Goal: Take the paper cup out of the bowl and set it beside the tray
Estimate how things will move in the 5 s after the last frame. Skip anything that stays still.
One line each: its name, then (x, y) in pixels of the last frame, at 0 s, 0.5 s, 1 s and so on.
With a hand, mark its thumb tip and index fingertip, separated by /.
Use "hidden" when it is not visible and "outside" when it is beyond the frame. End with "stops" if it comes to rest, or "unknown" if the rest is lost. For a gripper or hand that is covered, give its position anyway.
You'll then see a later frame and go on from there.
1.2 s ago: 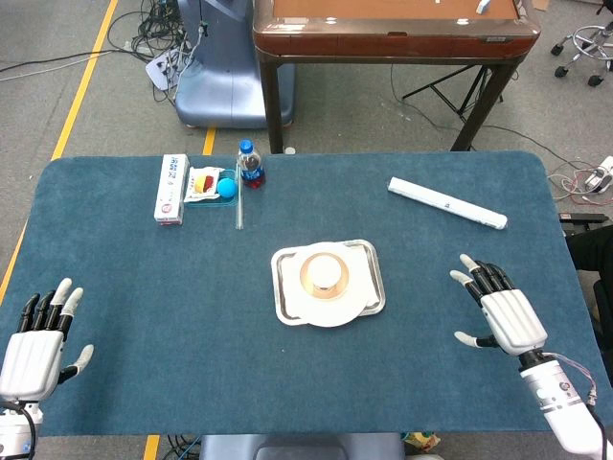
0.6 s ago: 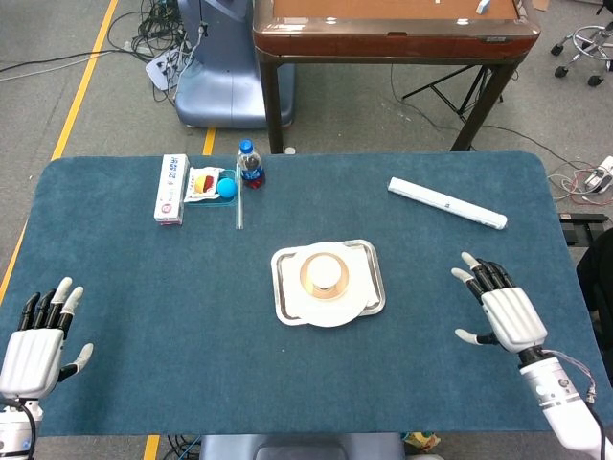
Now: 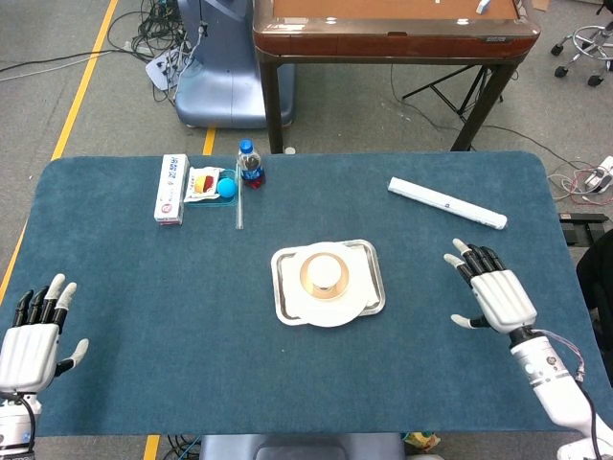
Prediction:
white paper cup: (325, 273) (325, 273) (325, 273) (325, 273) (325, 273) (324, 273) (325, 274) (327, 271) (344, 268) (386, 277) (416, 297)
left robot hand: (85, 341)/(74, 285) (82, 339)/(68, 282) (81, 338)/(66, 281) (80, 338)/(65, 281) (78, 340)/(62, 282) stops
right robot hand: (453, 317)/(446, 257) (426, 301)/(412, 243) (389, 293)/(370, 237) (358, 293)/(336, 240) (330, 294)/(307, 243) (325, 291)/(307, 253) (323, 290)/(313, 259) (323, 287)/(316, 257) (340, 284)/(333, 254) (383, 294)/(375, 262) (413, 314)/(405, 282)

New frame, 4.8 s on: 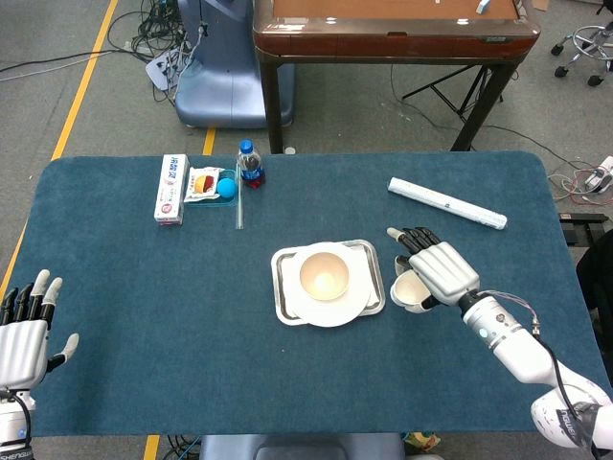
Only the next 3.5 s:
white paper cup: (411, 290) (424, 308) (428, 317) (420, 315) stops
left robot hand: (77, 336)/(60, 280) (76, 338)/(59, 281) (75, 338)/(57, 282) (74, 338)/(56, 281) (74, 337)/(56, 281) (78, 337)/(61, 281) (85, 337)/(73, 281) (86, 336)/(74, 280)
right robot hand: (407, 308)/(399, 275) (421, 324)/(413, 293) (424, 333)/(416, 303) (415, 331)/(405, 297) (424, 329)/(403, 274) (444, 320)/(428, 259) (470, 322)/(465, 259) (482, 323)/(483, 260)

